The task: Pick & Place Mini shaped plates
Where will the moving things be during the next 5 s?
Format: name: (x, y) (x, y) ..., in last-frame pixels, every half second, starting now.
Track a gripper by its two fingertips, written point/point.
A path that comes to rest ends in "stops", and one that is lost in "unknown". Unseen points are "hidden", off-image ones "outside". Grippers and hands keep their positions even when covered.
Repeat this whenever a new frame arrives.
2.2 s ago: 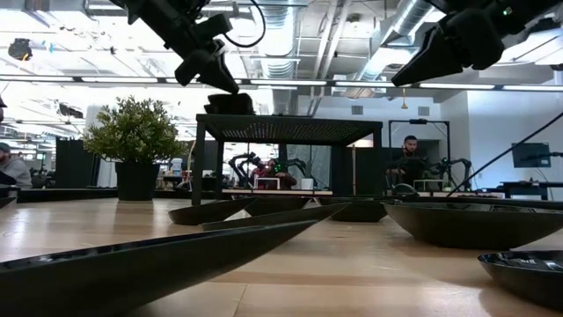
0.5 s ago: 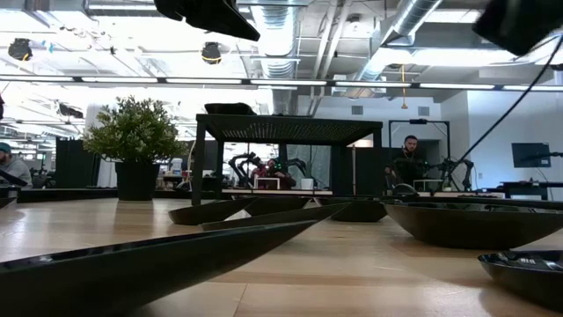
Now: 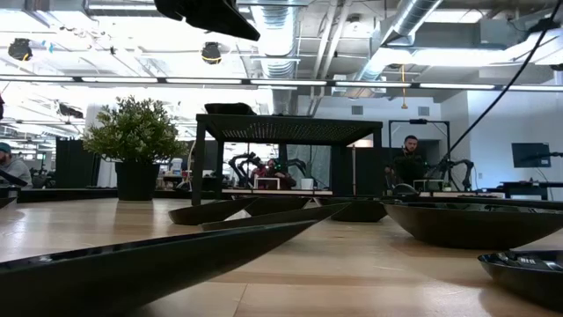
black square mini bowl: hidden hidden hidden hidden hidden hidden (538, 139) (467, 134) (397, 124) (360, 114) (336, 106)
robot's left gripper: (257, 37)/(255, 37) (260, 33)/(258, 33) (260, 32)/(259, 31) (262, 30)/(260, 28) (263, 28)/(262, 26) (265, 23)/(264, 22) (268, 3)/outside (285, 19)/(280, 15) (311, 35)/(302, 33) (314, 66)/(306, 65) (321, 87)/(312, 87)
robot's right gripper: outside outside outside outside outside outside outside (497, 139)/(496, 140) (428, 135)/(428, 135) (392, 125)/(391, 125) (371, 115)/(371, 115)

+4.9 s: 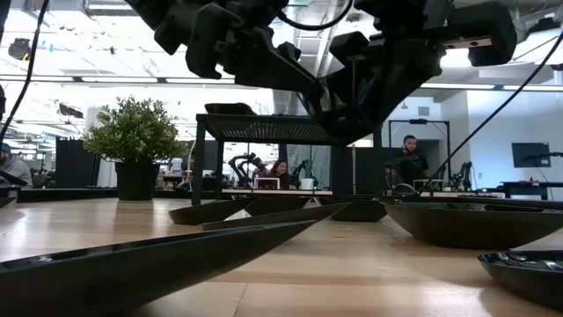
black square mini bowl: (339, 107) (326, 102) (318, 94) (316, 94) (310, 64) (245, 48) (238, 77) (230, 97) (232, 94) (230, 100) (227, 106)
robot's left gripper: (320, 88)/(312, 88) (319, 87)/(315, 86) (317, 86)/(317, 86) (318, 89)/(318, 89) (309, 53)/(309, 53) (246, 44)/(246, 44) (236, 74)/(236, 74) (224, 93)/(224, 93) (235, 82)/(234, 84) (239, 77)/(238, 79) (239, 77)/(238, 79)
robot's right gripper: (374, 117)/(374, 117) (360, 115)/(359, 114) (350, 107)/(340, 106) (348, 88)/(333, 84) (408, 42)/(395, 46) outside/(398, 1) (407, 68)/(399, 71) (406, 73)/(398, 76) stops

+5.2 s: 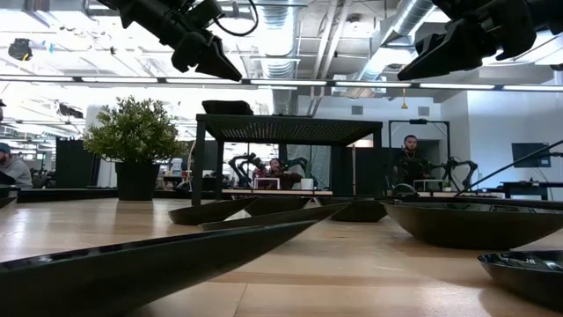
black teardrop mini plate: (211, 211) (211, 211) (211, 211) (211, 211) (211, 211) (211, 211) (211, 211) (211, 211) (211, 211) (211, 211) (215, 197)
robot's left gripper: (239, 77)/(238, 79) (239, 77)/(238, 78) (249, 43)/(246, 42) (238, 21)/(231, 16) (257, 66)/(251, 64) (264, 51)/(257, 46) (274, 105)/(266, 97) (294, 171)/(292, 171) (285, 184)/(283, 185) (245, 176)/(238, 177) (202, 210)/(195, 213)
robot's right gripper: (406, 73)/(398, 76) (406, 73)/(398, 76) (406, 73)/(398, 76) (407, 73)/(399, 76) (407, 74)/(399, 77) (403, 66)/(397, 73) (382, 21)/(378, 30) (356, 63)/(355, 71) (324, 65)/(324, 76) (355, 53)/(348, 66) (355, 52)/(348, 64)

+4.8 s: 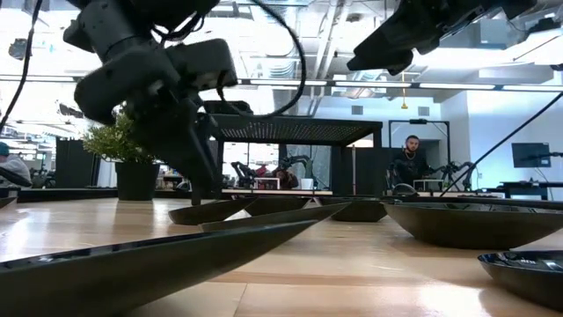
black teardrop mini plate: (211, 211) (222, 176) (232, 142) (245, 113) (262, 112) (280, 110) (286, 113) (285, 115) (285, 115) (285, 115) hidden
robot's left gripper: (219, 191)/(212, 192) (205, 215)/(197, 217) (203, 213)/(203, 214) (246, 80)/(246, 80) (286, 25)/(286, 25) (272, 91)/(272, 91) (277, 103)/(277, 103) (286, 93)/(287, 94) (309, 54)/(307, 51) (234, 29)/(231, 27) (195, 47)/(192, 45)
robot's right gripper: (355, 53)/(348, 65) (355, 52)/(348, 64) (354, 52)/(348, 64) (353, 55)/(348, 66) (370, 58)/(366, 68) (381, 60)/(377, 71) (381, 62)/(377, 71) (381, 62)/(377, 71) (372, 80)/(369, 87) (308, 84)/(303, 94) (239, 142)/(240, 154)

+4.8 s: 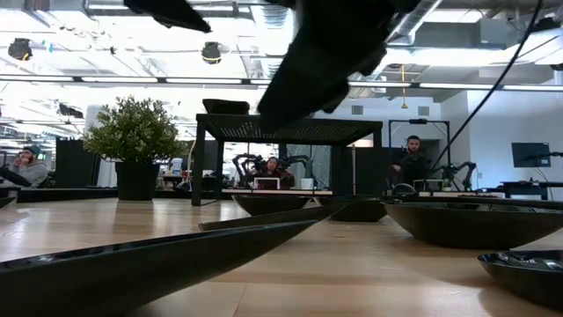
black teardrop mini plate: (274, 220) (274, 220) (315, 225) (322, 221) (314, 114) (299, 78) (294, 93) (292, 103) (289, 113) stops
robot's left gripper: (208, 31)/(205, 28) (190, 55)/(187, 54) (192, 45)/(189, 43) (192, 45)/(190, 42) (195, 40)/(192, 37) (198, 32)/(196, 29) (198, 32)/(196, 28) (199, 31)/(197, 27) stops
robot's right gripper: (263, 111)/(262, 125) (280, 197)/(275, 202) (324, 239)/(310, 240) (330, 226)/(330, 226) (329, 90)/(329, 90) (297, 77)/(297, 77) (303, 99)/(303, 99) (311, 105)/(311, 105) (308, 105)/(305, 103) (325, 78)/(321, 77) outside/(398, 5)

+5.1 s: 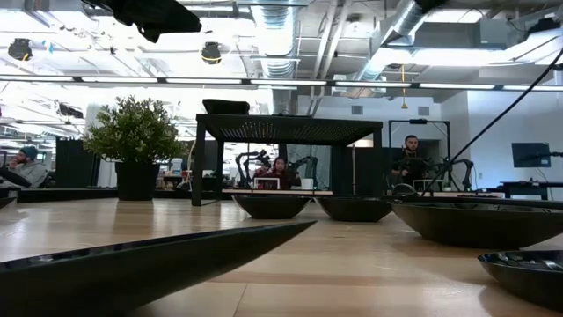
robot's left gripper: (200, 27)/(198, 23) (201, 26)/(198, 23) (201, 26)/(199, 22) (201, 24)/(199, 20) (202, 23)/(200, 19) (202, 23)/(200, 19) (202, 22)/(200, 18) (203, 21)/(201, 17) (203, 20)/(201, 15) outside outside
robot's right gripper: (434, 4)/(424, 11) (502, 98)/(481, 103) (457, 116)/(443, 122) (380, 122)/(373, 126) (353, 128)/(349, 130) (359, 129)/(354, 132) (358, 128)/(352, 131) (365, 125)/(349, 133) (350, 107)/(338, 121) (325, 128)/(316, 139) outside/(369, 9)

